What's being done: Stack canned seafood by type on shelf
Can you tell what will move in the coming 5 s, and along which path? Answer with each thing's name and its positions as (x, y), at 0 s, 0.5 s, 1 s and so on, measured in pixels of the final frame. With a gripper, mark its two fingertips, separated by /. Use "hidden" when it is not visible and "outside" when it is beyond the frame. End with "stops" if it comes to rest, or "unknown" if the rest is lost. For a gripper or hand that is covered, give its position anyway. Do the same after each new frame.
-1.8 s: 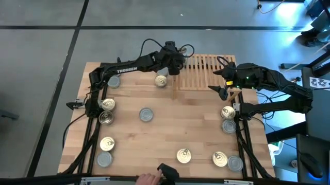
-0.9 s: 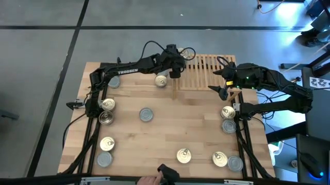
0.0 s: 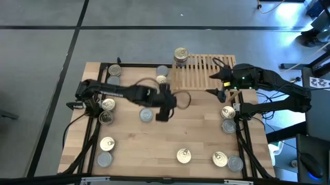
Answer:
silver can: (146, 115) hidden (146, 115) (151, 115) (160, 117) (164, 119) (164, 119) (165, 118) (168, 116) (168, 116) (170, 118)
robot's left gripper: (172, 98)/(171, 108) (155, 111)/(156, 119) (149, 111)/(151, 118) (145, 110)/(147, 117) (159, 118)/(160, 125) (166, 114)/(166, 122) (164, 115)/(165, 122) (163, 114)/(163, 121) (163, 112)/(165, 119) stops
robot's right gripper: (205, 91)/(209, 78) (196, 103)/(197, 92) (192, 114)/(192, 101) (190, 122)/(189, 109) (187, 124)/(185, 112) (184, 123)/(182, 110) (176, 126)/(173, 113) (171, 127)/(167, 115) (172, 121)/(168, 111) (170, 118)/(167, 111) (172, 118)/(171, 115)

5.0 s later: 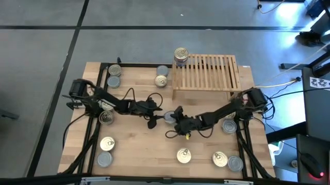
silver can: (170, 118) (179, 102) (183, 83) (187, 74) (199, 67) (214, 60) hidden hidden hidden hidden hidden
robot's left gripper: (162, 110)/(163, 117) (154, 104)/(157, 111) stops
robot's right gripper: (172, 118)/(171, 115) (180, 105)/(181, 101) (184, 83)/(186, 78) (187, 76)/(188, 72) (196, 72)/(198, 68) (215, 63)/(218, 59) (224, 61)/(228, 58) (226, 63)/(231, 59) (224, 68)/(231, 62) (221, 68)/(228, 62) (224, 64)/(231, 57)

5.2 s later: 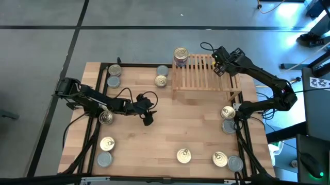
silver can: (228, 126) (228, 126) (228, 126) (228, 126) (227, 126) (222, 127) (201, 124) (183, 122) (174, 121) stops
robot's left gripper: (154, 105)/(157, 111) (155, 105)/(157, 111) (155, 105)/(157, 112) (156, 105)/(158, 112) (156, 105)/(158, 112) (156, 105)/(158, 112) (156, 105)/(158, 112) (157, 107)/(160, 114) (165, 111)/(167, 118) (173, 115)/(174, 122) (174, 116)/(174, 124)
robot's right gripper: (225, 63)/(232, 57) (222, 68)/(228, 61) (215, 107)/(218, 98) (226, 124)/(228, 117) (228, 124)/(229, 122) (219, 128)/(220, 126) (196, 126)/(196, 124) (177, 125)/(177, 122) (173, 122)/(173, 119) (181, 124)/(180, 122) (178, 128)/(177, 120)

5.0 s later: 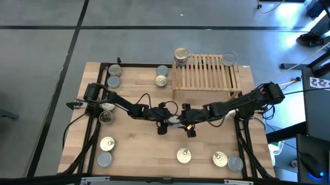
silver can: (174, 121) (174, 120) (174, 118) (176, 117) (176, 117) (176, 117) (182, 117) (195, 97) (214, 65) hidden hidden
robot's left gripper: (174, 116)/(174, 124) (174, 116)/(175, 123) (174, 114)/(174, 121) (174, 113)/(175, 119) (174, 113)/(175, 119) (174, 113)/(175, 119) (174, 112)/(175, 118) (166, 115)/(168, 121) stops
robot's right gripper: (178, 128)/(177, 120) (179, 131)/(175, 119) (178, 125)/(176, 114) (179, 122)/(176, 112) (177, 119)/(174, 111) (176, 118)/(175, 113) (182, 122)/(181, 118) (196, 100)/(197, 96) (216, 63)/(220, 59) (221, 55)/(225, 52) (228, 55)/(231, 52)

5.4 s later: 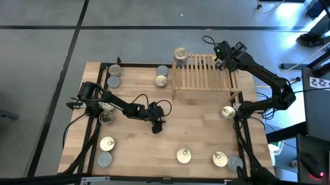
robot's left gripper: (165, 115)/(166, 122) (165, 115)/(166, 121) (165, 115)/(166, 121) (165, 115)/(166, 121) (165, 115)/(166, 122) (165, 115)/(166, 121) (165, 115)/(166, 121) (165, 115)/(166, 121) (165, 115)/(166, 121) (165, 115)/(166, 121) (176, 130)/(174, 138)
robot's right gripper: (228, 56)/(232, 52) (227, 59)/(233, 53) (226, 60)/(233, 53) (227, 61)/(233, 53) (225, 61)/(230, 53) (226, 61)/(230, 53) (228, 60)/(233, 52) (227, 61)/(231, 53) (213, 70)/(219, 61) (200, 114)/(200, 104) (197, 130)/(195, 120)

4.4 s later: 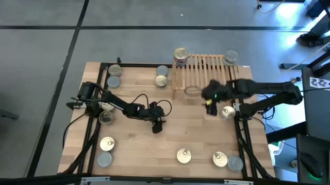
gold pull-tab can: (184, 156) (184, 156) (182, 149) (180, 141) (178, 134) (174, 130) (173, 127) (173, 124) (173, 121) (174, 120) (175, 123)
robot's left gripper: (165, 115)/(166, 121) (173, 127)/(172, 134) (184, 142)/(181, 150) (185, 144)/(182, 151) (178, 128)/(176, 135) (175, 126)/(174, 134) (174, 123)/(173, 131) (172, 118)/(172, 125) (171, 116)/(172, 122) stops
robot's right gripper: (202, 106)/(202, 97) (196, 129)/(195, 120) (195, 127)/(194, 117) (195, 127)/(194, 117) (194, 125)/(194, 116) (188, 126)/(187, 116) (182, 137)/(179, 128) (180, 130)/(177, 122) (179, 127)/(177, 119) (176, 124)/(174, 118) (177, 126)/(175, 122)

